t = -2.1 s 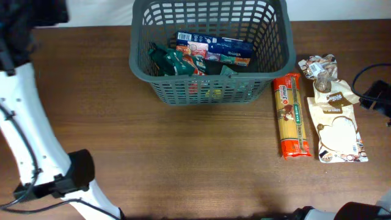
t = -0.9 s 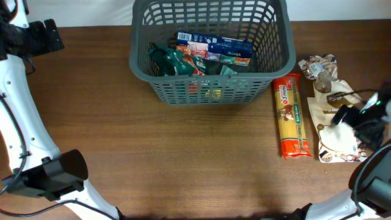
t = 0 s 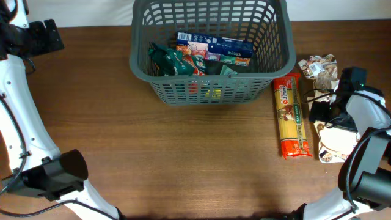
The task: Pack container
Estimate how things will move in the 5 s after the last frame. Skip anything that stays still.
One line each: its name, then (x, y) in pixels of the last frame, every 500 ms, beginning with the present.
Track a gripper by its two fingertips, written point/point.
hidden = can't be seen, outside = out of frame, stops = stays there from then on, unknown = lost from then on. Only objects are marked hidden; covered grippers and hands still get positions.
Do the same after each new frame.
flat beige pouch with brown label: (338, 130) (338, 130) (338, 130) (337, 129) (339, 122) (355, 92) (344, 57) (288, 29) (244, 29) (232, 48) (225, 59)
crumpled beige pouch with barcode sticker: (327, 81) (327, 81) (327, 81) (327, 81) (327, 79) (324, 69) (322, 62) stops
robot's right gripper: (314, 120)/(343, 127) (315, 120)/(343, 127) (314, 124)/(342, 128) (315, 129)/(337, 132) (329, 130)/(330, 130) (335, 109)/(335, 109) (373, 36)/(373, 36) (273, 7)/(273, 7) (240, 18)/(240, 18) (235, 41)/(249, 35) (284, 17)/(311, 10)

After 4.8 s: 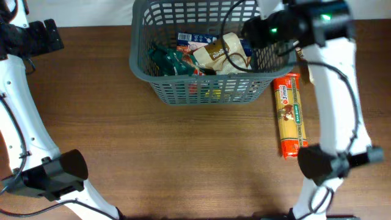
crumpled beige pouch with barcode sticker: (322, 62) (322, 62) (322, 62) (322, 62) (321, 62) (318, 60) (312, 55) (316, 49) (322, 54) (323, 75) (323, 75)
robot's right gripper: (247, 31)/(265, 23) (353, 23)/(386, 31) (341, 41)/(363, 54) (323, 48)/(346, 61) (308, 54)/(332, 61) (303, 70)/(319, 74) (307, 73)/(308, 73) (312, 63)/(312, 63) (349, 1)/(350, 2) (350, 13)/(361, 19) (331, 52)/(351, 58)

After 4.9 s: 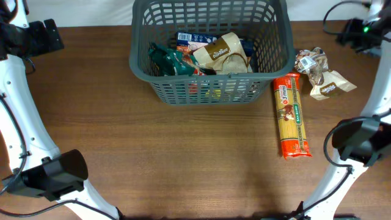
crumpled beige pouch with barcode sticker: (323, 75) (323, 75) (323, 75) (320, 75) (319, 70) (326, 46) (305, 18) (272, 18) (231, 34) (220, 46) (217, 55)
robot's right gripper: (336, 43)/(355, 50) (317, 77)/(340, 80) (306, 76)/(329, 75) (306, 79)/(324, 78) (309, 79)/(314, 80) (325, 47)/(330, 49) outside (241, 9)/(245, 9) (223, 37)/(230, 36) (212, 50)/(227, 45) (247, 19)/(271, 10)

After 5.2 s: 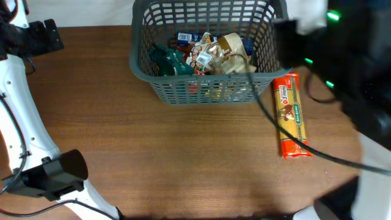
orange and yellow spaghetti packet: (291, 116) (291, 116) (291, 116) (291, 116) (291, 116) (290, 115) (292, 111) (300, 104) (297, 94) stops
robot's right gripper: (280, 24)/(309, 16) (314, 97)/(349, 98) (282, 115)/(313, 115) (280, 124)/(308, 124) (278, 125)/(305, 126) (279, 131)/(298, 132) (281, 124)/(288, 127) (290, 117)/(296, 122) (315, 61)/(322, 66) (319, 62)/(334, 70) (291, 89)/(308, 97)

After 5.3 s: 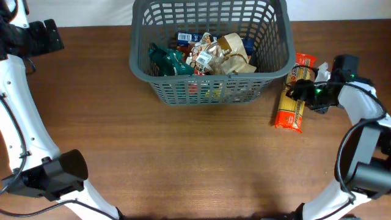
orange and yellow spaghetti packet: (295, 92) (292, 91) (293, 92) (295, 90) (310, 92) (327, 62) (351, 22) (335, 3) (270, 9) (216, 18) (208, 40)
robot's right gripper: (287, 94)/(304, 103) (278, 101)/(295, 108) (281, 104)/(295, 110) (288, 106)/(293, 109) (301, 106)/(304, 110) (319, 75)/(322, 78) (352, 23)/(355, 25) outside/(336, 1) (252, 21)/(255, 20) (240, 25)/(241, 22) (227, 37)/(228, 32)

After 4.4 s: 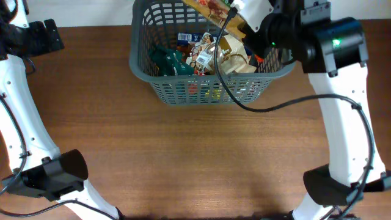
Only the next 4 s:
orange and yellow spaghetti packet: (218, 13) (210, 35) (207, 50) (210, 52) stops
robot's right gripper: (241, 25)/(243, 22) (229, 35)/(230, 32) (222, 33)/(231, 13) (265, 16)/outside (353, 40)/outside (349, 38)/outside (350, 41)/outside (340, 85)/outside (288, 138)/(323, 136)

